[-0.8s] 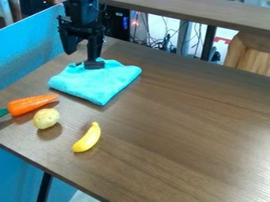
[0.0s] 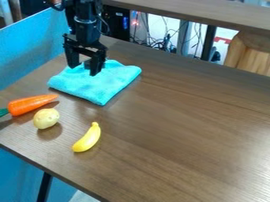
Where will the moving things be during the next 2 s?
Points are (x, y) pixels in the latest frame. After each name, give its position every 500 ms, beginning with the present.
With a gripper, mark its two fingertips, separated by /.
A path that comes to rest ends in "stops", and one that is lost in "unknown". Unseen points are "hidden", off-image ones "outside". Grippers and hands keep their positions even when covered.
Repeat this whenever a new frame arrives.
folded turquoise cloth: (95, 80) (98, 82) (102, 85) (111, 89) (145, 104)
black robot gripper: (73, 68)/(93, 75) (78, 74)/(97, 81) (84, 80)/(102, 87) (94, 88)/(112, 94) (126, 103)/(147, 107)

